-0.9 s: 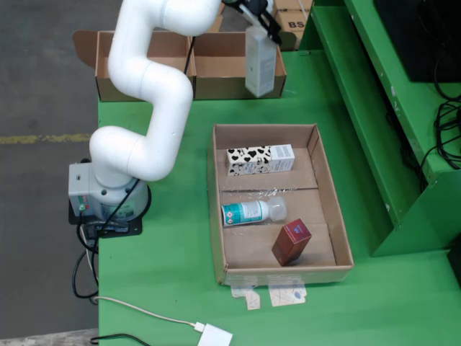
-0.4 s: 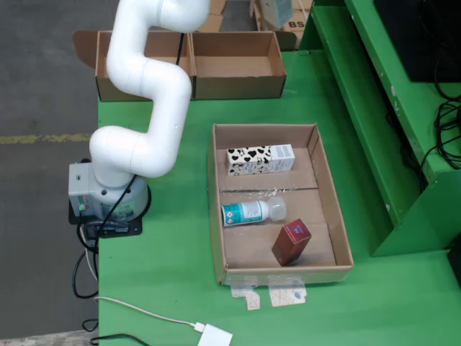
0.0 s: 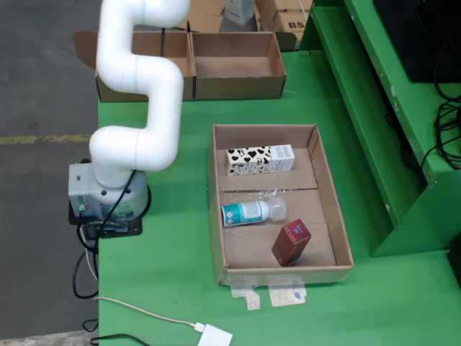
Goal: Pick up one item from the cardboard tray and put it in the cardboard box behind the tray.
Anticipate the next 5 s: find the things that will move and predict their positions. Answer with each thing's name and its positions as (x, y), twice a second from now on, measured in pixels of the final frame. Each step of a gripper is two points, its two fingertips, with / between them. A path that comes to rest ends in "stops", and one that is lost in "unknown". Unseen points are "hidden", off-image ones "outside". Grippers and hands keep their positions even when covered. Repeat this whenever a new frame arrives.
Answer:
tall white carton: (239, 1) (231, 18) (224, 40) (220, 54) (220, 54) (220, 54) (222, 55) stops
black two-finger gripper: outside outside outside (236, 38)/(213, 30) (236, 38)/(213, 30) (236, 38)/(213, 30) (240, 39)/(210, 28) (244, 39)/(207, 27) (245, 38)/(205, 26) stops

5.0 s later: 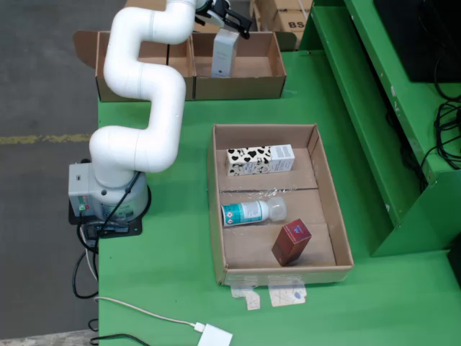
black two-finger gripper: (247, 37)/(203, 24) (251, 17)/(207, 6) outside outside outside (282, 43)/(243, 1) (272, 61)/(239, 12) (253, 92)/(229, 34) (230, 138)/(215, 69) (208, 176)/(201, 98) (200, 186)/(196, 108)

